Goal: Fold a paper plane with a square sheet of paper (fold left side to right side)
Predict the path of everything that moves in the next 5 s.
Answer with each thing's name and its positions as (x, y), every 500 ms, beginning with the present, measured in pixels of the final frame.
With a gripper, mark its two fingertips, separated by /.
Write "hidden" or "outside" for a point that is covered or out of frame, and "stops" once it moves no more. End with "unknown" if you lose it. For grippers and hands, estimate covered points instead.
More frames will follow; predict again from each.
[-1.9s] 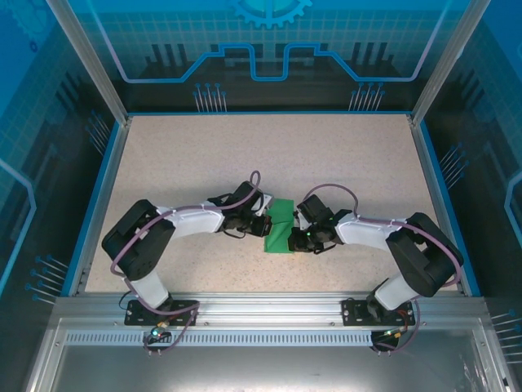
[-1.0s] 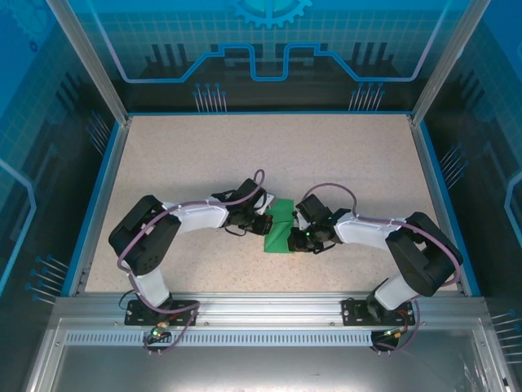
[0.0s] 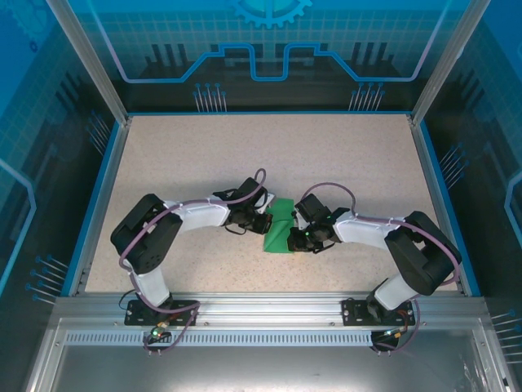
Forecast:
robot's left gripper: (267, 227)/(267, 228) (267, 229)/(267, 229) (267, 229)/(267, 229) (267, 229)/(267, 229) (268, 229)/(268, 229) (269, 228)/(269, 228) (266, 227)/(270, 229) (269, 238)/(273, 240) (272, 246)/(276, 247) (269, 251)/(271, 251) (268, 248)/(271, 248)
robot's right gripper: (291, 248)/(292, 248) (291, 248)/(292, 248) (289, 238)/(290, 238) (275, 223)/(276, 224) (276, 226)/(277, 226) (280, 229)/(281, 229) stops

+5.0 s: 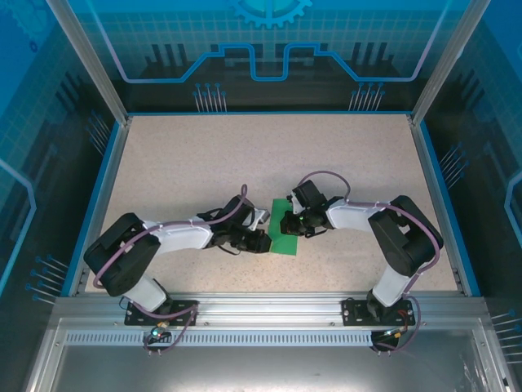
green folded paper: (283, 227) (284, 227) (286, 228) (287, 228) (288, 229) (291, 229) (293, 230) stops
robot's right gripper: (282, 231)/(284, 231) (283, 231)/(285, 231) (277, 236)/(278, 236) (273, 237)/(274, 237) (277, 240)/(277, 240) (281, 241)/(282, 241) (286, 241)/(287, 241) (295, 238)/(296, 238) (307, 235)/(309, 235) (304, 229)/(305, 229) (301, 238)/(302, 238)

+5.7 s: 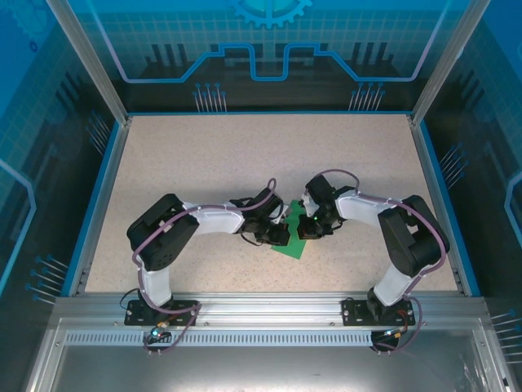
green folded paper: (295, 229) (295, 229) (295, 229) (295, 229) (295, 229) (295, 229) (295, 229) (295, 228) (299, 225) (301, 170) (281, 165)
robot's left gripper: (286, 243)/(287, 243) (285, 243)/(285, 243) (281, 243)/(281, 243) (268, 249)/(269, 249) (269, 230)/(279, 231) (282, 226)/(285, 227) (281, 226)/(281, 226) (279, 226)/(280, 226) (262, 215)/(274, 215) (247, 186)/(259, 187) (264, 185)/(268, 191)
robot's right gripper: (301, 238)/(302, 238) (302, 238)/(302, 238) (302, 238)/(302, 238) (302, 236)/(304, 236) (312, 223)/(330, 225) (309, 228)/(328, 230) (298, 226)/(314, 232) (294, 229)/(304, 235) (297, 222)/(298, 222) (306, 176)/(306, 176) (285, 181)/(285, 180)

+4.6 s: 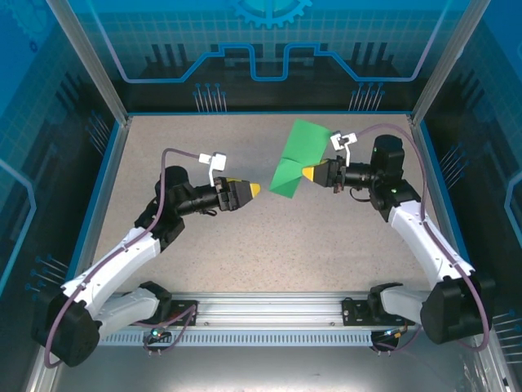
green folded paper: (300, 157) (276, 167) (275, 180) (260, 196) (247, 218) (261, 231) (269, 231) stops
robot's left gripper: (250, 184)/(259, 187) (265, 185)/(267, 190) (266, 193)/(266, 193) (250, 211)/(250, 211) (246, 226)/(246, 226) (266, 239)/(270, 241) (273, 236)/(289, 240) (243, 229)/(260, 226) (241, 233)/(256, 227) (243, 237)/(257, 231) (248, 239)/(258, 234)
robot's right gripper: (304, 171)/(304, 171) (284, 182)/(284, 182) (298, 183)/(304, 178) (336, 198)/(364, 197) (343, 200)/(372, 200) (340, 206)/(369, 206) (334, 208)/(360, 208) (301, 219)/(311, 218) (274, 204)/(279, 204) (276, 210)/(281, 209) (276, 210)/(281, 210)

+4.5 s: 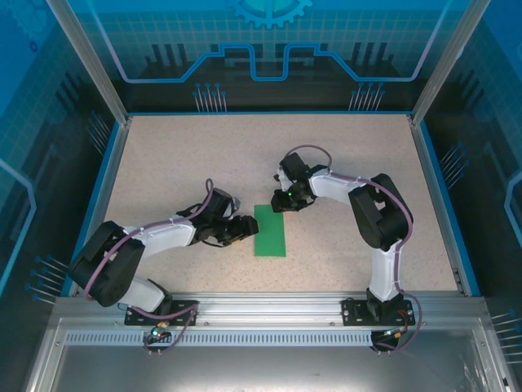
robot's left gripper: (243, 237)/(257, 231) (248, 239)/(258, 234) (253, 241)/(261, 237) (257, 239)/(259, 238) (260, 236)/(260, 236) (261, 236)/(261, 236) (261, 236)/(261, 236) (253, 217)/(257, 214) (273, 217)/(275, 216) (274, 226)/(276, 226) (276, 226)/(277, 226)
robot's right gripper: (276, 210)/(281, 209) (276, 210)/(281, 210) (276, 210)/(281, 210) (273, 210)/(282, 209) (281, 234)/(296, 224) (269, 268)/(282, 245) (267, 247)/(268, 245) (269, 247)/(269, 247) (269, 251)/(269, 251) (275, 244)/(275, 244) (283, 240)/(283, 240)

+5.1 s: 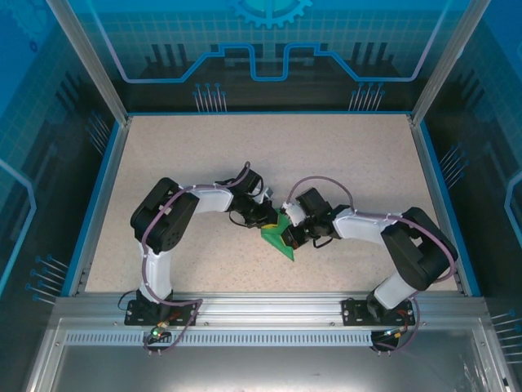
robot's left gripper: (276, 226)/(277, 226) (276, 226)/(277, 226) (276, 226)/(279, 225) (266, 210)/(270, 208) (273, 235)/(274, 235) (272, 240)/(274, 239) stops
robot's right gripper: (284, 240)/(284, 240) (284, 239)/(284, 239) (283, 240)/(283, 240) (283, 240)/(283, 240) (284, 240)/(284, 240) (284, 240)/(284, 240) (285, 236)/(293, 234) (279, 247)/(284, 246) (278, 254)/(283, 254) (280, 259)/(285, 259) (292, 270)/(292, 270)

